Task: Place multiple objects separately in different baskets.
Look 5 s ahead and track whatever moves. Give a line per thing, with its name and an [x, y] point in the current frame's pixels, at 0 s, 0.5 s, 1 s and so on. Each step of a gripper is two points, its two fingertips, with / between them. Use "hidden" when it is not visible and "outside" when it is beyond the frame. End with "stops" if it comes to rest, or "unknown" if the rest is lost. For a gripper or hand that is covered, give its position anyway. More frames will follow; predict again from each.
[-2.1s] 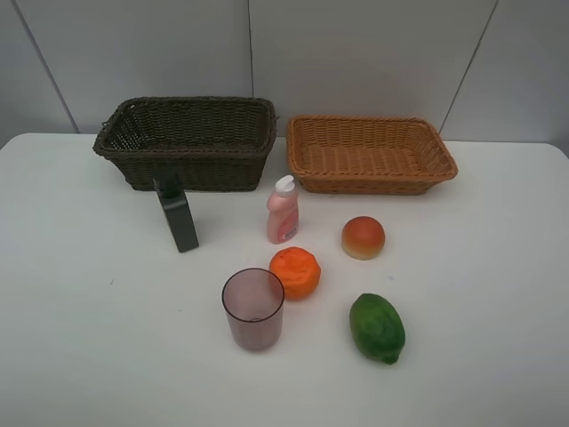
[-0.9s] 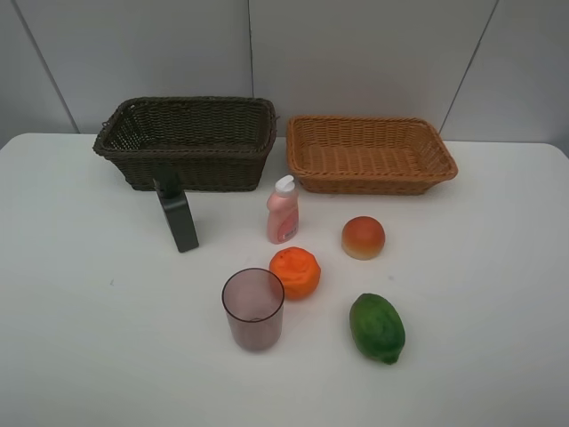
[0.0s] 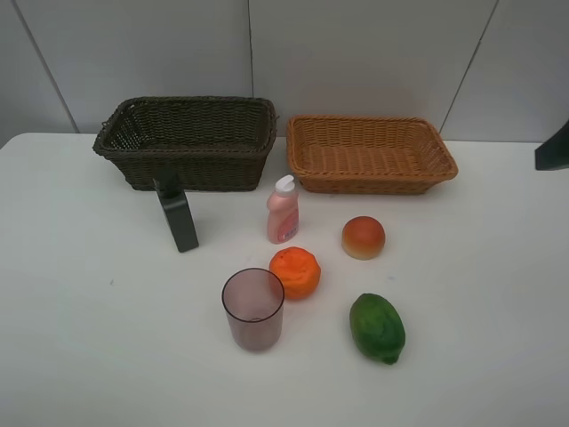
red-orange peach: [364, 238] [364, 238] [364, 238] [364, 238] [364, 238] [371, 239] [372, 234] [373, 194] [367, 152] [355, 145] [352, 156]
black robot gripper: [536, 168]/[567, 182] [396, 193]/[467, 205] [339, 207]/[404, 215] [338, 226]/[399, 231] [339, 238]/[397, 242] [349, 238]/[391, 238] [350, 233]/[393, 232] [349, 195]/[396, 189] [342, 154]/[388, 145] [334, 147]/[375, 141] [327, 152]/[376, 147]

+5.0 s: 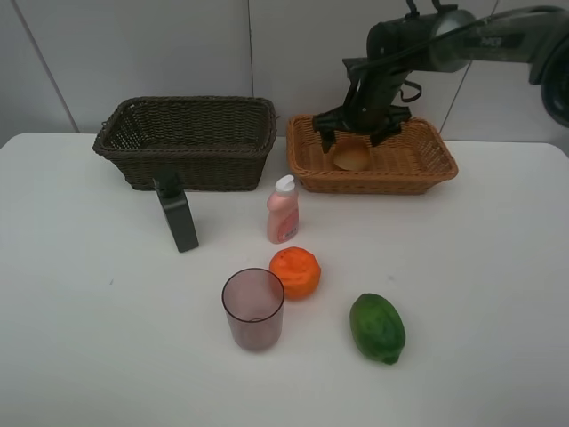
green lime: [377, 328] [377, 328] [377, 328] [377, 328] [377, 328] [377, 328] [377, 328] [377, 328] [379, 329] [381, 323] [382, 317]
black robot gripper: [325, 151]/[373, 146] [345, 162]/[404, 156] [371, 207]/[440, 197] [372, 267]/[448, 255] [357, 300]/[432, 287] [349, 321]/[423, 303] [341, 341]/[415, 319] [343, 345]/[414, 321] [352, 346]/[405, 324] [354, 340]/[406, 318] [356, 333]/[408, 312]

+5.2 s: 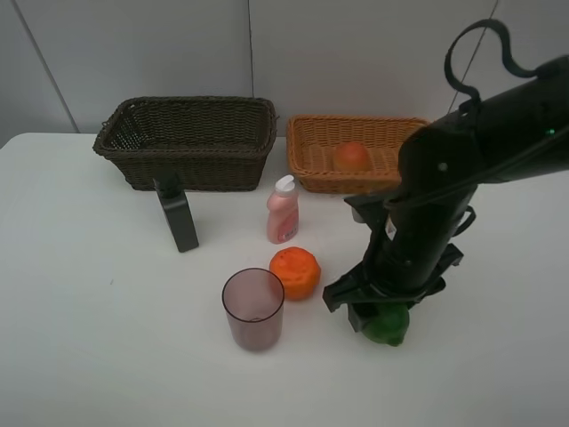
green lime: [383, 314] [394, 193] [397, 132] [380, 138] [378, 148] [391, 162] stops
black robot gripper: [357, 330]/[409, 309] [370, 204]/[417, 191] [380, 139]/[422, 132] [375, 138]/[422, 139] [354, 143]/[407, 146] [315, 153]/[379, 156] [288, 170]/[353, 178] [262, 188]/[327, 200] [251, 201]/[312, 215] [271, 213]/[295, 217] [270, 207]/[294, 211]

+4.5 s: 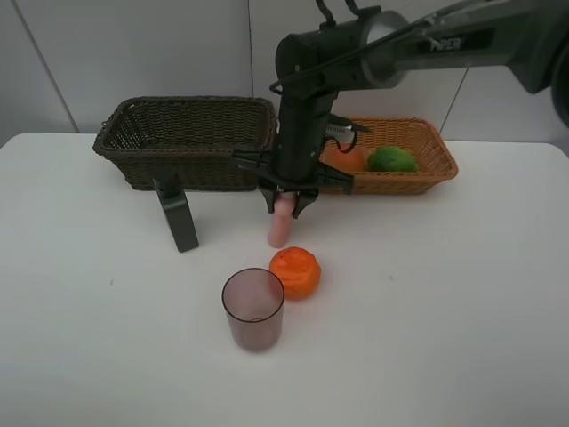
pink bottle with white cap: [283, 214] [282, 212] [265, 144] [248, 77] [237, 85] [228, 113] [228, 140] [235, 153] [235, 153] hidden [235, 153]
black robot gripper: [271, 213]/[295, 217] [271, 210]/[295, 214] [254, 142]/[280, 141] [237, 73]/[265, 68] [228, 83]/[253, 77] [221, 113]/[241, 107] [215, 132]/[239, 123] [216, 128]/[255, 114] [234, 142]/[276, 118] [273, 194]/[304, 156] [311, 227]/[324, 189]

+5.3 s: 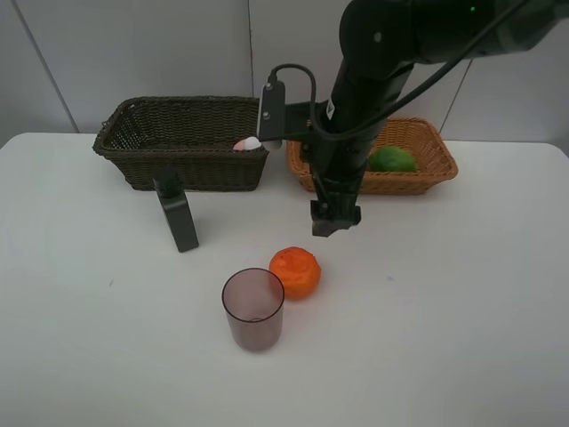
bumpy orange: [295, 272] [295, 272] [295, 272] [295, 272] [294, 271] [294, 271] [291, 266] [291, 265] [293, 205] [344, 138] [362, 113]
black robot gripper: [321, 236]/[329, 197] [322, 267]/[324, 226] [314, 281]/[315, 238] [310, 292]/[307, 246] [308, 301]/[302, 253] [306, 306]/[299, 257] [303, 297]/[296, 255] [302, 295]/[295, 254] [294, 240]/[307, 200] [326, 165]/[364, 147] [337, 130]/[381, 127]

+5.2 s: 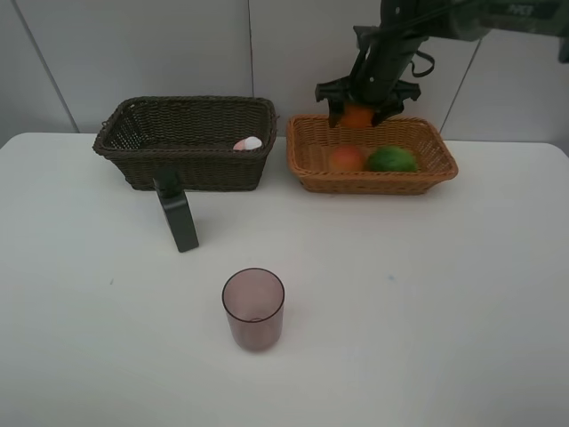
bumpy orange: [358, 112] [370, 124] [372, 133] [366, 140] stops
black robot gripper: [333, 127]/[375, 125] [347, 136]/[387, 135] [361, 133]/[407, 133] [377, 122]/[434, 122] outside outside outside outside outside outside outside

